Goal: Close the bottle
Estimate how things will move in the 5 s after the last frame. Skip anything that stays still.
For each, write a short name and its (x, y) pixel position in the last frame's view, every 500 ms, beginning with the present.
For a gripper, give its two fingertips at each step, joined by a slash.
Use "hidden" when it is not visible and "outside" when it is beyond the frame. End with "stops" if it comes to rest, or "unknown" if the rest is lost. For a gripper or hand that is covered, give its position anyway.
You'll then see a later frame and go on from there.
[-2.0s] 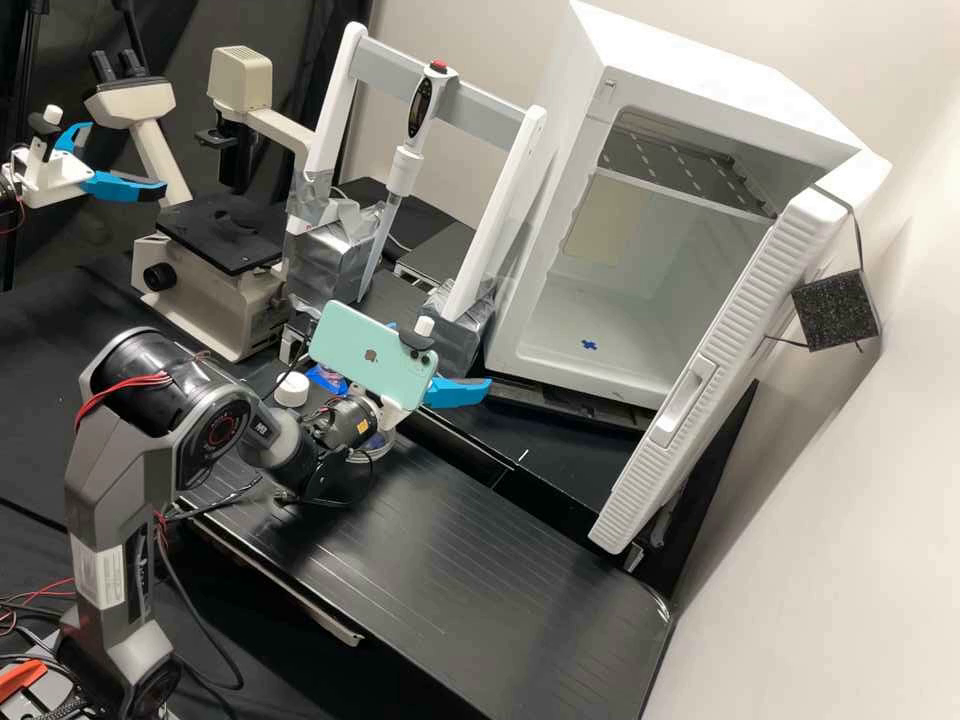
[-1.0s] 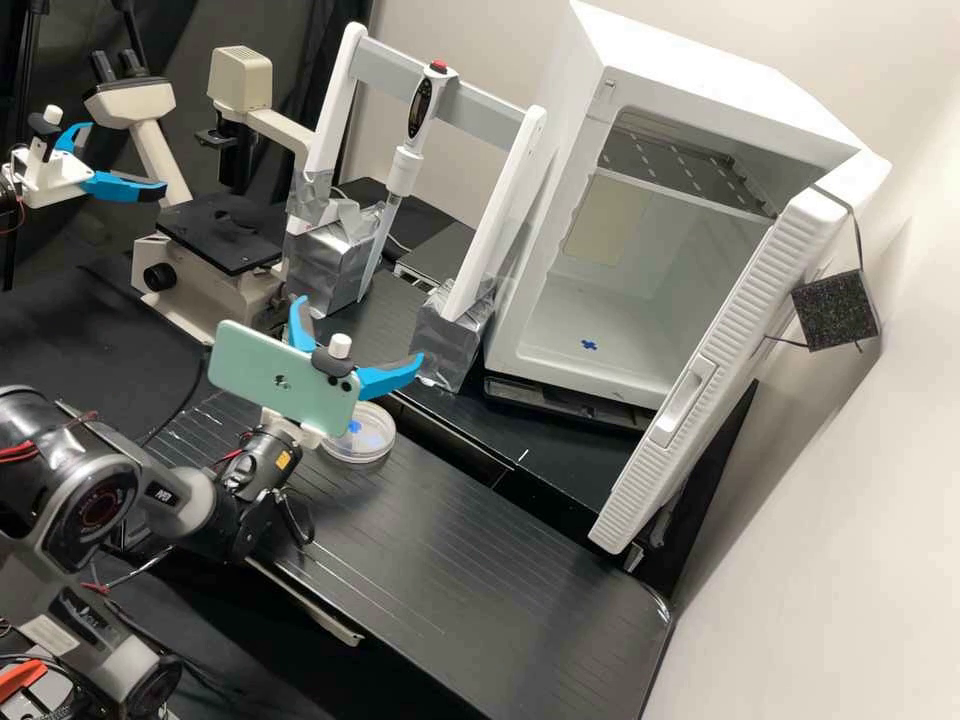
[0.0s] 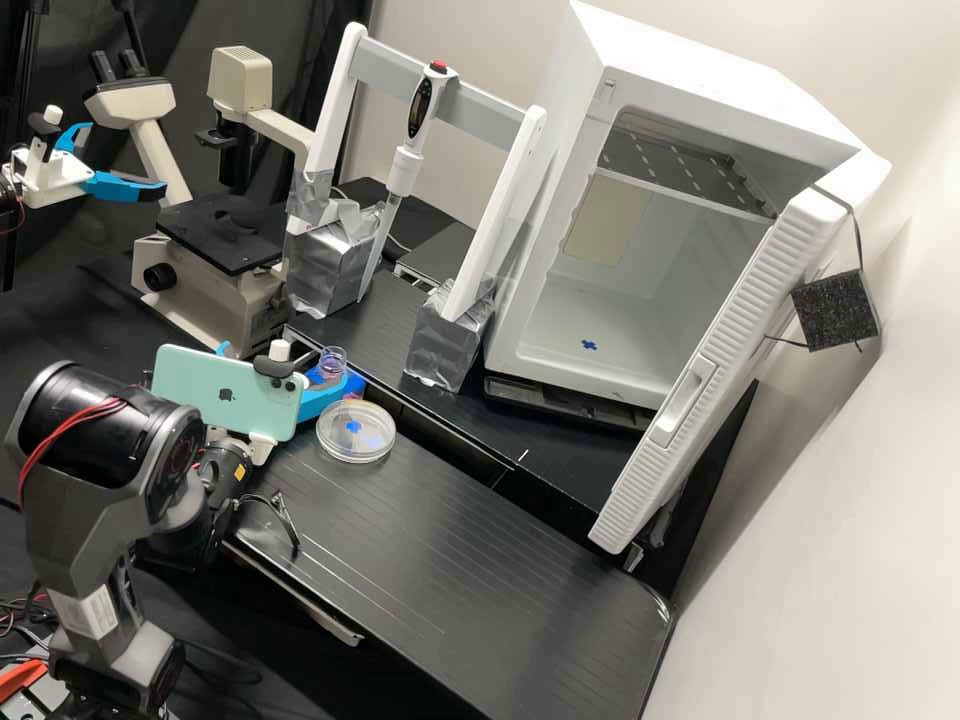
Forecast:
white bottle cap: hidden hidden hidden hidden hidden hidden (315, 351) (336, 326) (330, 338) (329, 340) (336, 347)
robot's right gripper: (304, 360)/(281, 354) (311, 365)/(288, 358) (318, 366)/(295, 357) (313, 365)/(290, 357) (314, 369)/(291, 361) (315, 370)/(292, 362) (330, 339)/(306, 330) (354, 316)/(332, 306) (348, 330)/(327, 322) (348, 330)/(326, 321) (356, 337)/(334, 328)

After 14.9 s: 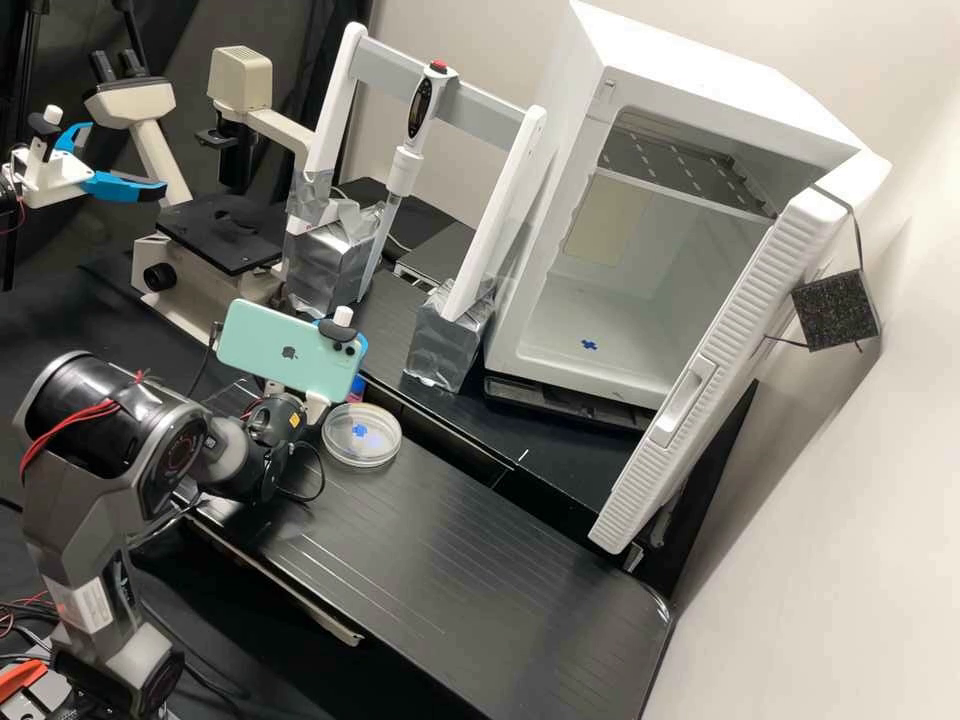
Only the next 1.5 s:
robot's right gripper: (354, 342)/(332, 333) (397, 366)/(284, 318) (395, 371)/(281, 323) (398, 363)/(276, 310)

